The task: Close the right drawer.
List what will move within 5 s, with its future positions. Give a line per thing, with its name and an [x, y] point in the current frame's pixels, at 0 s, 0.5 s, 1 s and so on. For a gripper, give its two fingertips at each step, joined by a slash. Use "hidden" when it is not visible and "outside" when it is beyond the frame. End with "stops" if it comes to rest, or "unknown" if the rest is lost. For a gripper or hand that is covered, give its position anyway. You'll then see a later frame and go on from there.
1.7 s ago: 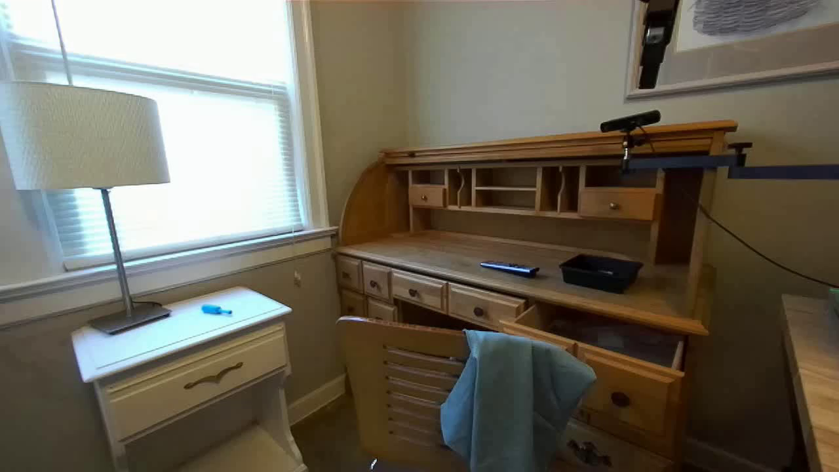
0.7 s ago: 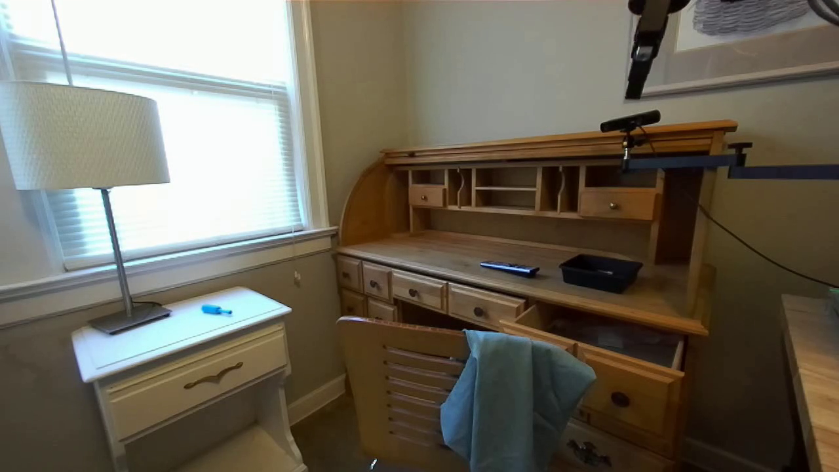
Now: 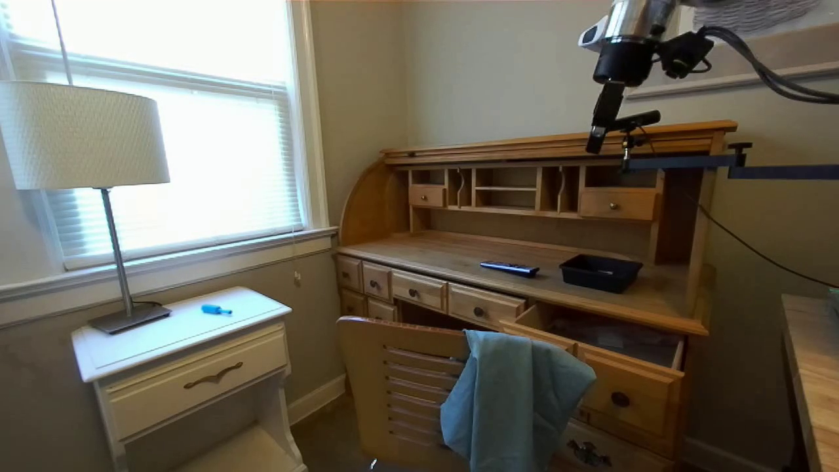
gripper: [592, 153]/[590, 152] [599, 191]/[594, 194] [601, 200]/[595, 203] [598, 217]/[592, 222] [594, 261]/[587, 273] [597, 295]/[587, 309] [595, 303]/[584, 317] [587, 320]/[578, 336] [579, 341]/[571, 359] [577, 345]/[569, 363] [576, 350]/[570, 364]

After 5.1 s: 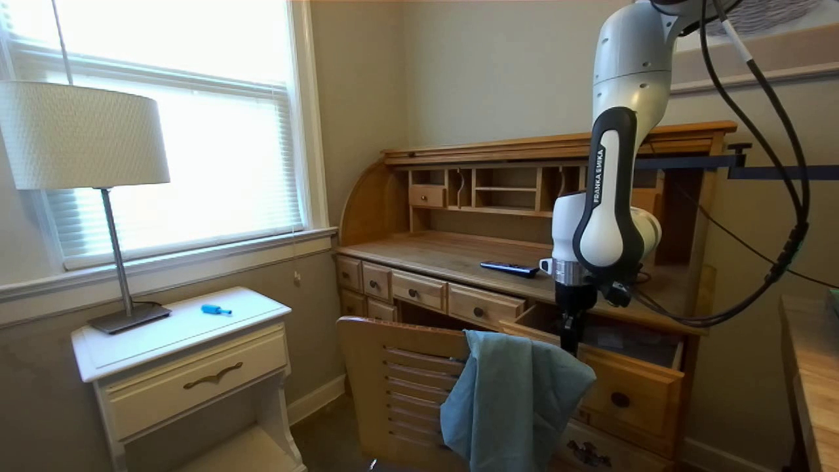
gripper: [575, 352]/[570, 364] [573, 358]/[571, 361] [574, 357]/[572, 361] [585, 346]/[583, 349] [589, 341]/[587, 344] [604, 341]/[598, 351] [615, 320]/[608, 333] [597, 286]/[588, 301] [576, 297]/[570, 307] [575, 320]/[575, 321] [573, 344]/[573, 344]

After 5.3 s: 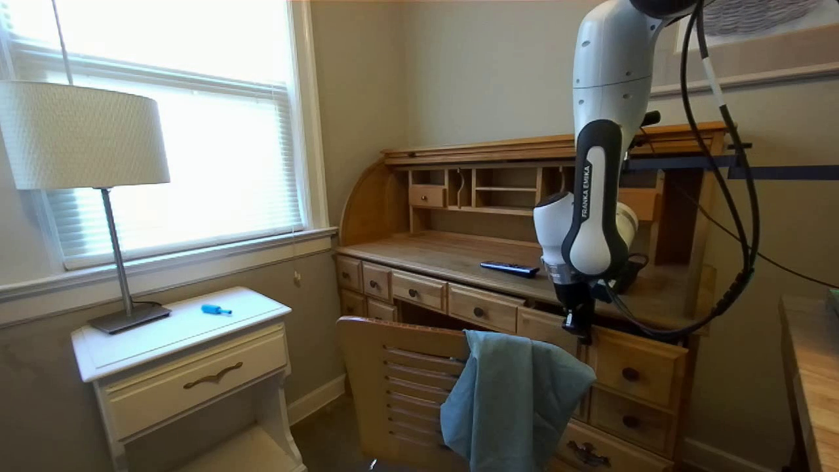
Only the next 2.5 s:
gripper: [586, 343]/[586, 343] [596, 333]/[596, 333] [599, 330]/[599, 330] [600, 330]/[599, 331] [593, 331]/[593, 331] [555, 318]/[555, 318]

